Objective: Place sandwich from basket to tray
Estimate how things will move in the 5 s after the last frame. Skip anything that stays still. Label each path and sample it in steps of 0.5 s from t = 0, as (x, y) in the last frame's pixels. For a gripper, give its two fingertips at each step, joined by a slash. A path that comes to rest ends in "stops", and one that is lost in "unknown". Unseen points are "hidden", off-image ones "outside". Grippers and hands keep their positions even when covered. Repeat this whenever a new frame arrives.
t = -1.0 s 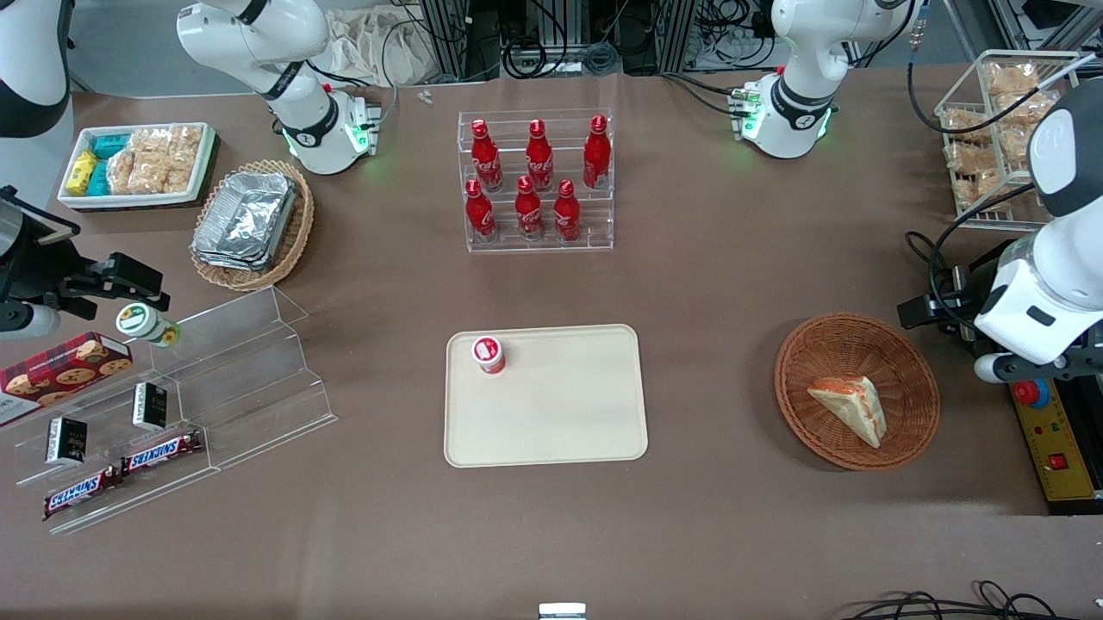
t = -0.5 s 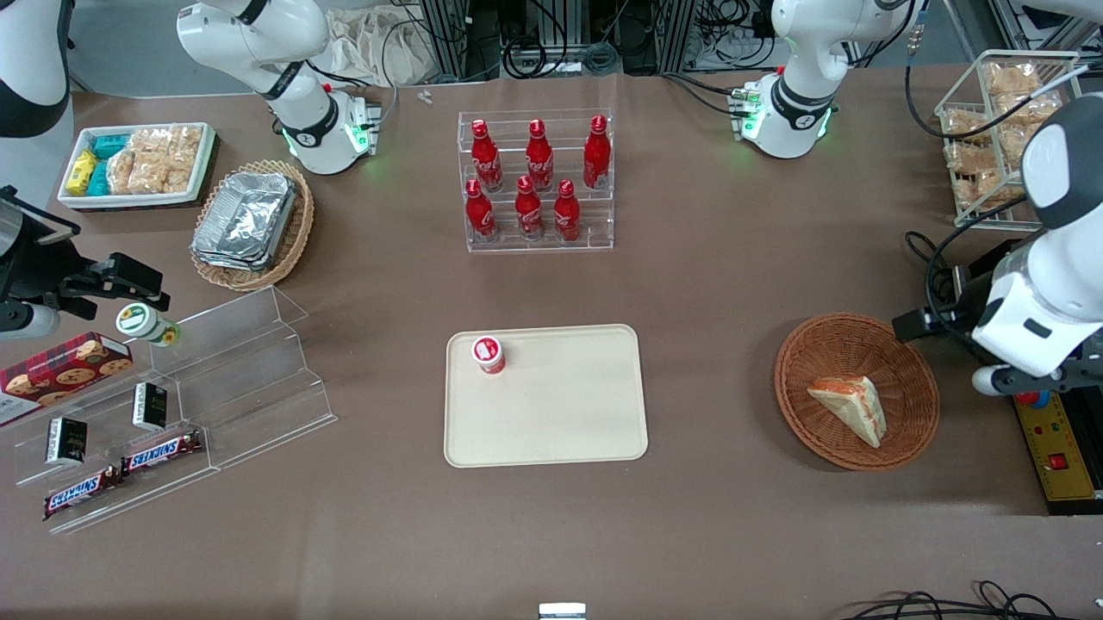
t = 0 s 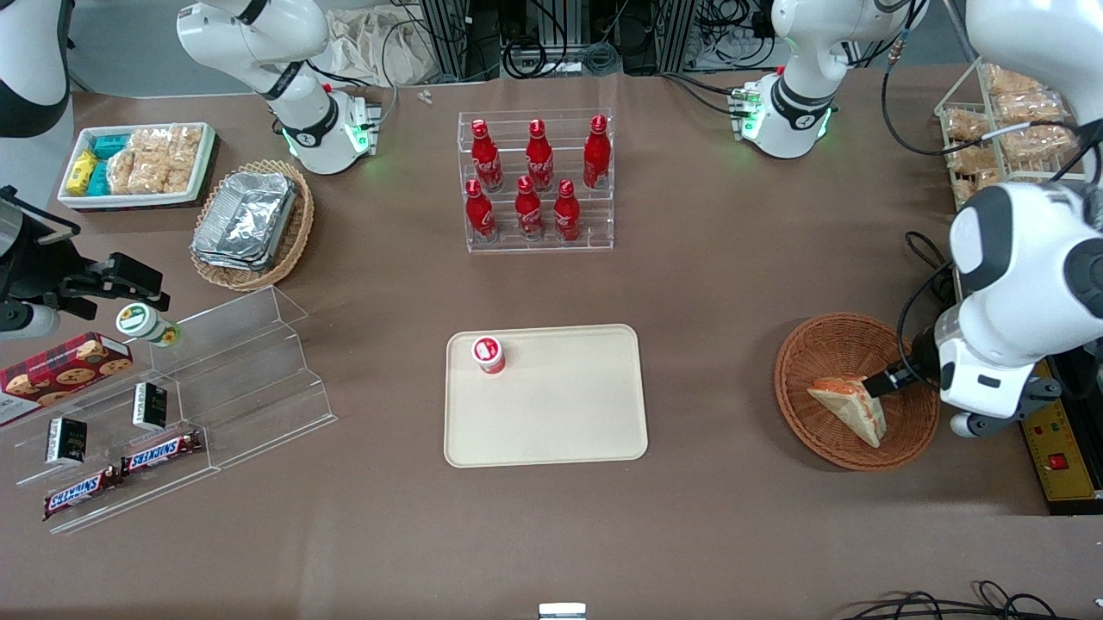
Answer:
wrapped triangular sandwich: (851, 406) (851, 406) (851, 406) (851, 406) (852, 407) (857, 409) (874, 397) (859, 365) (735, 369) (631, 408) (609, 408)
gripper: (873, 390)/(922, 365) (861, 399)/(898, 368) (854, 404)/(887, 372) (849, 409)/(877, 375) (844, 410)/(867, 379) (852, 405)/(859, 396) (881, 392)/(887, 385) (869, 354)/(878, 350) (731, 348)/(741, 347) (629, 390)/(637, 389) (605, 392)/(612, 391)

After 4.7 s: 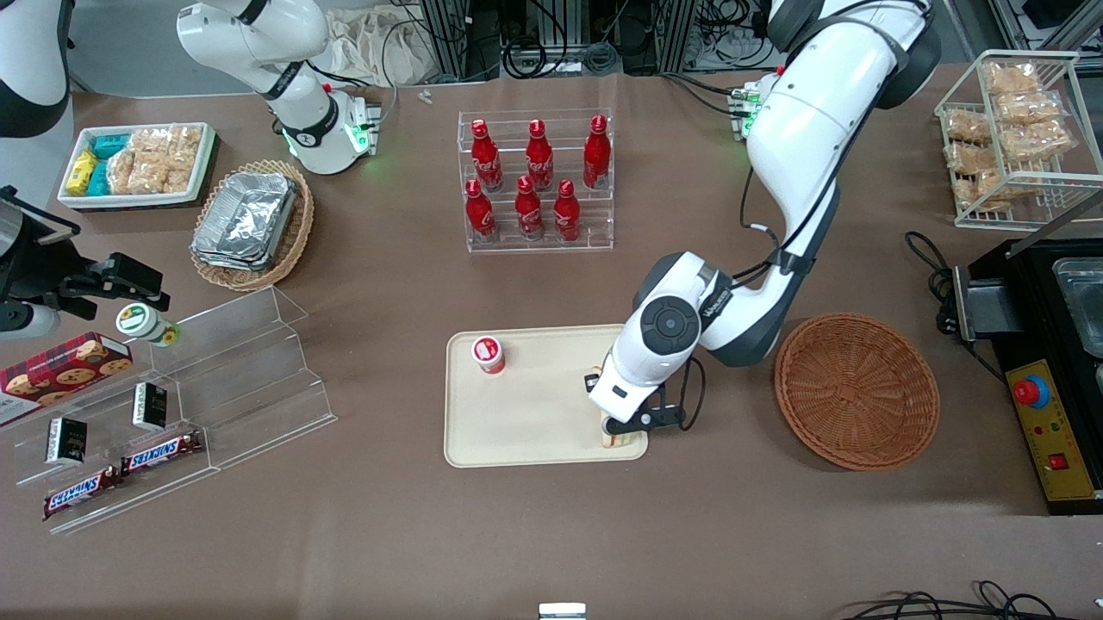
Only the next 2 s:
gripper: (611, 394)/(619, 393) (601, 391)/(611, 389) (597, 401)/(635, 393) (715, 381)/(770, 374) (860, 322)/(920, 326)

